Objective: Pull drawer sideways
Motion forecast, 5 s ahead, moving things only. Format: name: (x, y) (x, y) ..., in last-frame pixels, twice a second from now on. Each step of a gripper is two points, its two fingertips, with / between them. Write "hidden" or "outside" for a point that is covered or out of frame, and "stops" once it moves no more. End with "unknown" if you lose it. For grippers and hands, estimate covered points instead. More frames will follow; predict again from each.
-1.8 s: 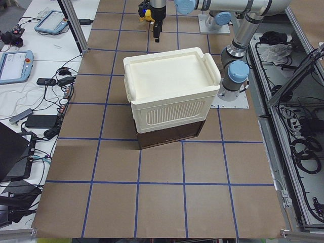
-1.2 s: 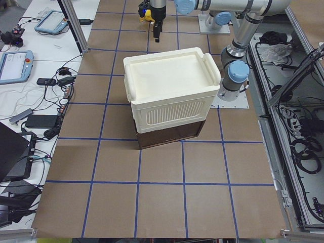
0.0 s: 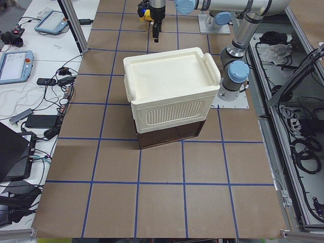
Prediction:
black two-finger gripper: (156, 43)/(156, 40) (156, 43)/(156, 41) (154, 46)/(154, 43) (153, 50)/(153, 48) (153, 57)/(152, 55) (153, 65)/(152, 62) (153, 73)/(152, 70) (153, 80)/(152, 77) (153, 82)/(152, 79) stops

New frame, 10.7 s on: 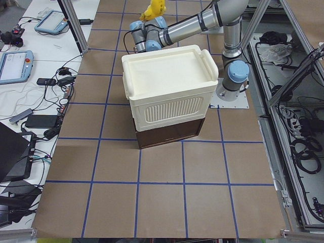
black two-finger gripper: (152, 77)/(152, 75) (152, 75)/(152, 74) (152, 74)/(152, 72) (152, 72)/(152, 70) (152, 70)/(152, 68) (152, 69)/(151, 66) (151, 67)/(151, 65) (151, 64)/(150, 62) (151, 61)/(150, 59) (149, 54)/(149, 52) (148, 46)/(148, 44)

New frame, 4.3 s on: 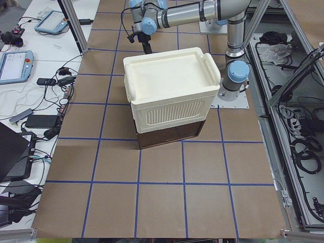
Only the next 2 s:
black two-finger gripper: (150, 60)/(150, 57) (148, 48)/(148, 46) (148, 45)/(148, 42) (149, 42)/(148, 39) (149, 40)/(149, 37)

